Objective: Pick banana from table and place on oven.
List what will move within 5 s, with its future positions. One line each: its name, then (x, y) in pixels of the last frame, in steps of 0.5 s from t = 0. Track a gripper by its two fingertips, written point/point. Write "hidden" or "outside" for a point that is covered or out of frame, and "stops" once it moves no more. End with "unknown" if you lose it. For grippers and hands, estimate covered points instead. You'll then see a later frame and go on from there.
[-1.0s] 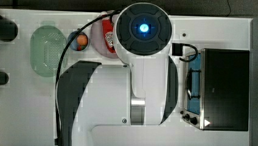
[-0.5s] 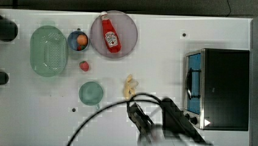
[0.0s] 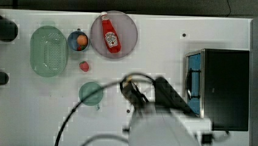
peeled yellow banana: (130, 87) hidden hidden hidden (131, 85) (133, 79) stops
gripper: (155, 115)/(135, 91) (136, 99)/(122, 85) (136, 90)/(123, 78) (134, 94)/(123, 83) (128, 99)/(120, 92) (127, 91)/(123, 87) (128, 88)/(122, 83) (139, 100)/(131, 91) (159, 103)/(151, 94) (224, 103)/(218, 96) (253, 110)/(244, 104)

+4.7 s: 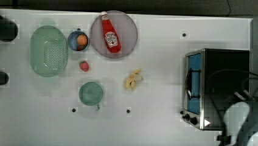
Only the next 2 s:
gripper: (242, 108)/(234, 101) (257, 102)/(247, 96) (251, 96)/(228, 87) (248, 99)/(223, 88) (205, 93)/(178, 73)

